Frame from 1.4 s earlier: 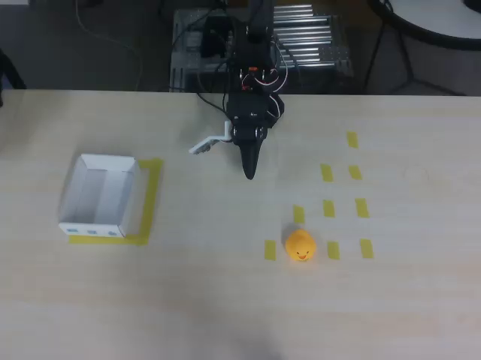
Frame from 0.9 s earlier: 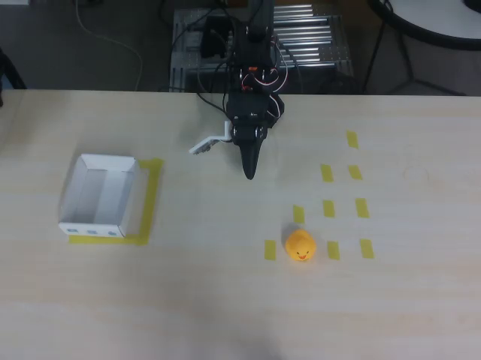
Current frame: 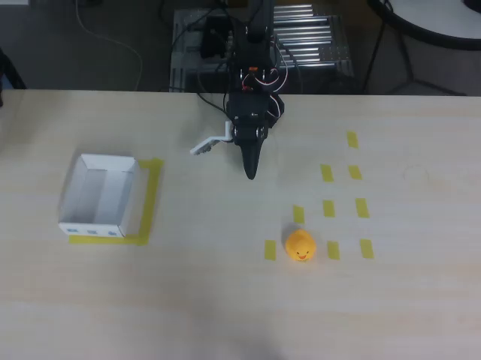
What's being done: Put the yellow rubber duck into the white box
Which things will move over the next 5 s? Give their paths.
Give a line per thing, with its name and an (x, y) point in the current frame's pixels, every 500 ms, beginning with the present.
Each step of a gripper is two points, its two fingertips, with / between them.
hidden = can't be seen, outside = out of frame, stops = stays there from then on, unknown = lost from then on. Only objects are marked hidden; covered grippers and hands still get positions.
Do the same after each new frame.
yellow rubber duck: (301, 245) (301, 245) (301, 245) (301, 245) (301, 245) (299, 244) (278, 234) (205, 206) (132, 178) (75, 159) (81, 176)
gripper: (251, 180)/(251, 180) (252, 180)/(252, 180) (255, 159)/(257, 163) (273, 202)/(299, 233) (282, 226)/(310, 259) (287, 232)/(311, 259) (292, 236)/(300, 244) (226, 166)/(227, 167) (85, 123)/(79, 121) (78, 164)/(72, 165) (88, 187)/(82, 190)

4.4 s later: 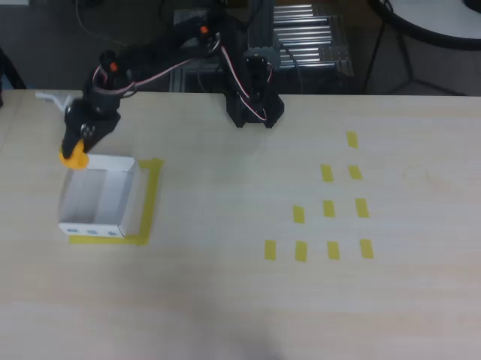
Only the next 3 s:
yellow rubber duck: (74, 155) (80, 173) (86, 191) (91, 205) stops
gripper: (75, 157)/(69, 157) (86, 183)/(80, 185) (94, 196)/(83, 204) (96, 195)/(82, 206) (191, 122)/(191, 122) (247, 177)/(247, 177) (247, 177)/(247, 177)

